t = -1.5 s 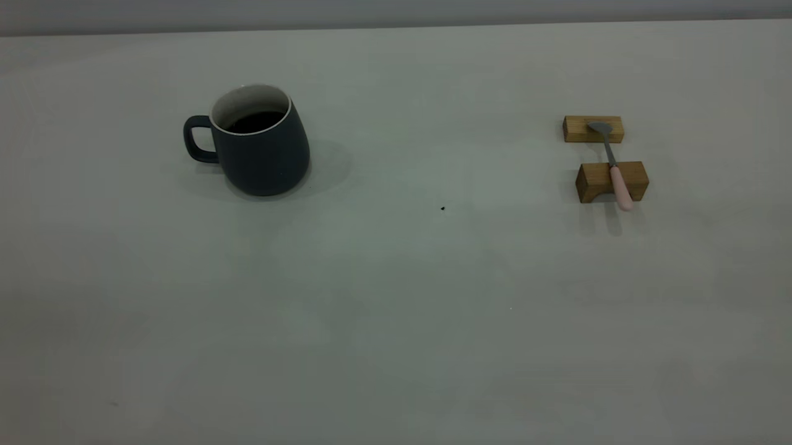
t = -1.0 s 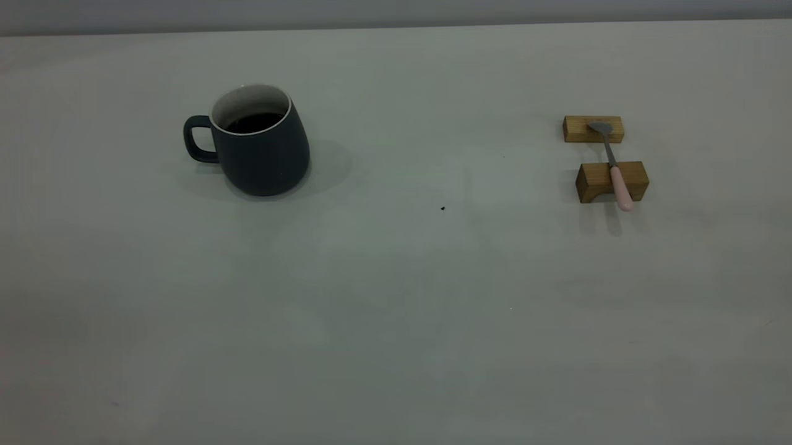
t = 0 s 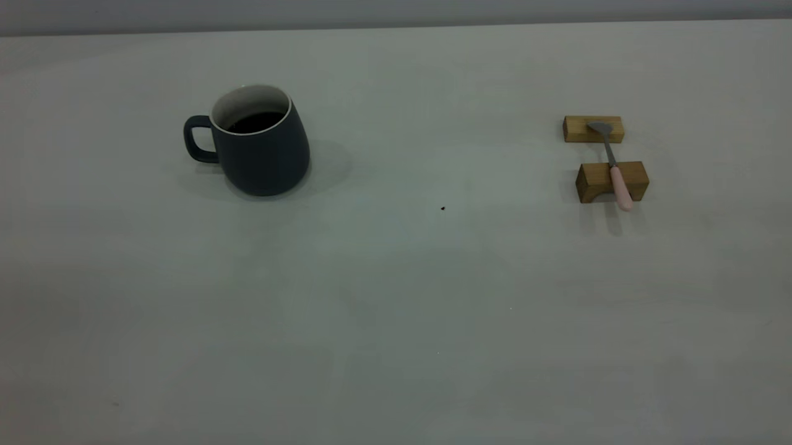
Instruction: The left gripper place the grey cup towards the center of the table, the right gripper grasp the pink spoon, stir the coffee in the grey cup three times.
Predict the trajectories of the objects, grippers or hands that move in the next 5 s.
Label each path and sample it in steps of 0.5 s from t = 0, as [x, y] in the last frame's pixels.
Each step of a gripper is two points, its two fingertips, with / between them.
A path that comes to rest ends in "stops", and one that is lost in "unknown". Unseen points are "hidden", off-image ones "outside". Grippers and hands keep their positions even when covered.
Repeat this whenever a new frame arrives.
grey cup: [254, 141] [254, 141] [254, 141] [254, 141] [273, 142] [333, 144] [394, 146] stops
robot's left gripper: outside outside outside [114, 64]/[121, 97] [194, 117]/[187, 148] [276, 134]/[269, 167] [357, 124]/[356, 159] [312, 59]/[314, 92] outside outside outside

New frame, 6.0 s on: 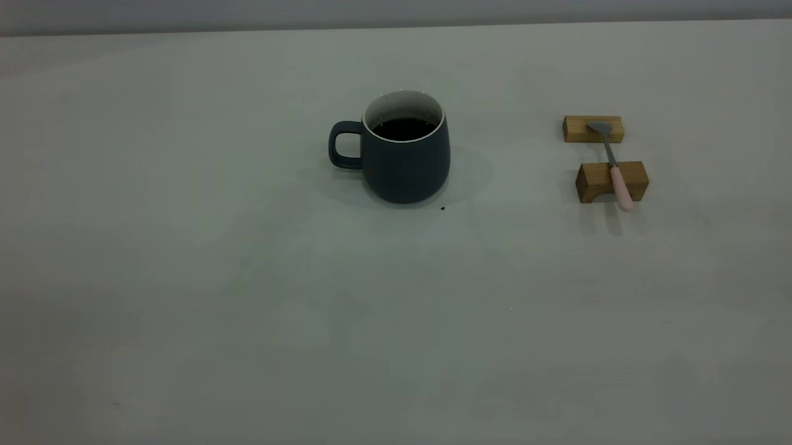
pink-handled spoon: [614, 167] [614, 167] [614, 167] [614, 167] [614, 167] [614, 167] [621, 165] [577, 106] [459, 26] [407, 13] [376, 50]
robot's right gripper: outside outside [722, 39]/[779, 54] [612, 148]/[663, 158] [598, 178]/[646, 184] [601, 200]/[646, 203] [611, 211]/[633, 212] [611, 152]/[622, 154] [405, 43]/[413, 58] outside outside

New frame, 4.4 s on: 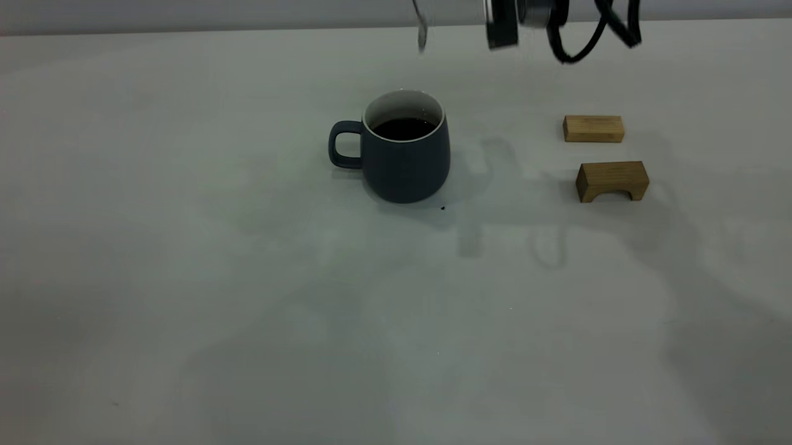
pink-handled spoon: [416, 5] [373, 43] [397, 79] [393, 88] [402, 101] [409, 113] [406, 101] [414, 112] [393, 95] [396, 111] [393, 139]
robot's right gripper: outside outside [381, 54]/[381, 63] [357, 52]/[355, 60] [375, 62]/[375, 71] [363, 75]/[364, 84] [379, 61]/[380, 71] [376, 85]/[378, 96] [347, 48]/[347, 58] [360, 71]/[361, 82] [388, 103]/[421, 151]

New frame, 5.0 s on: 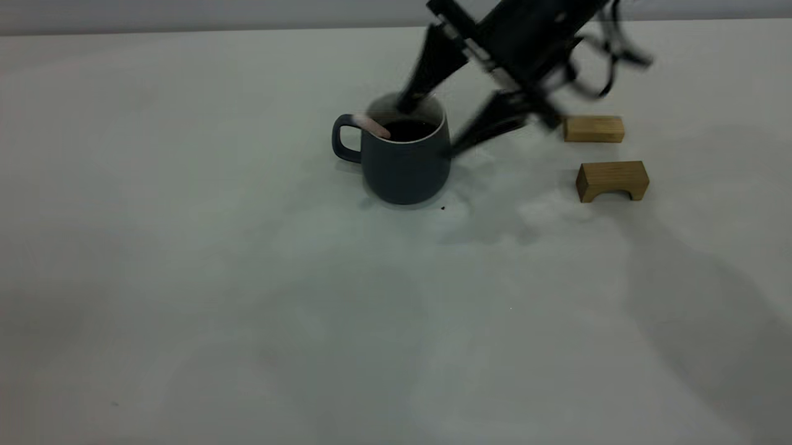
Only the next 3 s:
robot's right gripper: [399, 105]/[439, 153] outside outside outside outside outside outside

